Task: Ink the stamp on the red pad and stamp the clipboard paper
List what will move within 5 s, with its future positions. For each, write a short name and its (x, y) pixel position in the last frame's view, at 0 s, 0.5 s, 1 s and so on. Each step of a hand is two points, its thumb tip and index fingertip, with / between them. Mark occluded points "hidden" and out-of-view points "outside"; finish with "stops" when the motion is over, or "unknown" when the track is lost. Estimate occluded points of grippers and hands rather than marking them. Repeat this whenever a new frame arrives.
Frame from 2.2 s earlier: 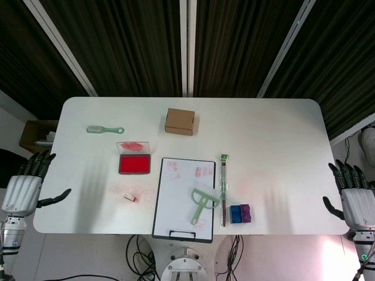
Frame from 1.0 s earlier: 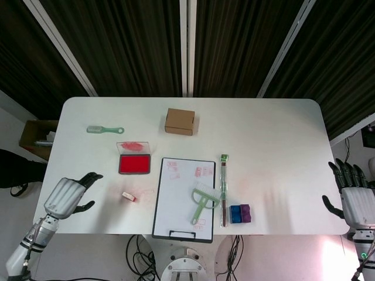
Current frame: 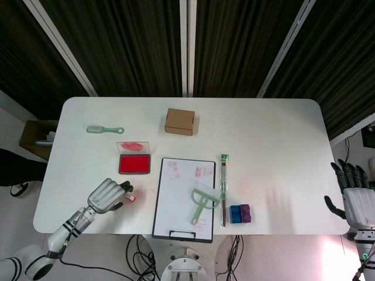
small white stamp: (129, 197) (129, 197) (128, 197) (128, 196) (130, 187) (131, 167) (132, 162) (133, 162) (133, 161) (139, 163) (157, 174)
left hand: (122, 204)/(131, 190) (127, 200)/(132, 191) (127, 200)/(131, 194) (128, 199)/(130, 193) (129, 190)/(130, 183) (130, 170)/(130, 162) (132, 164)/(131, 157) (133, 165)/(132, 158) (133, 165)/(133, 158) (138, 166)/(138, 160) (156, 177)/(158, 170)

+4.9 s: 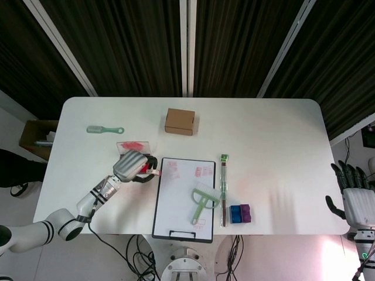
small white stamp: (154, 172) (169, 182) (174, 183) (173, 182) (172, 182) (170, 181) (160, 176) (136, 186) (128, 191) stops
left hand: (153, 175)/(154, 168) (168, 186)/(171, 178) (174, 186)/(176, 179) (173, 186)/(176, 179) (171, 185)/(174, 179) (169, 184)/(171, 177) (158, 180)/(160, 173) (135, 189)/(137, 183) (127, 194)/(128, 187) stops

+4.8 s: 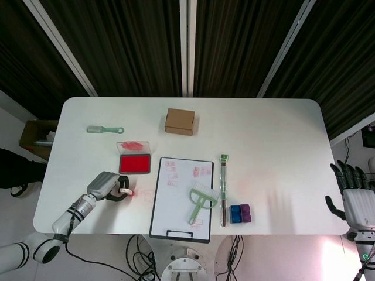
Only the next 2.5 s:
left hand: (126, 194)/(127, 187) (124, 194)/(125, 187) (124, 194)/(125, 187) (124, 196)/(125, 188) (107, 184)/(110, 171) (97, 177)/(101, 160)

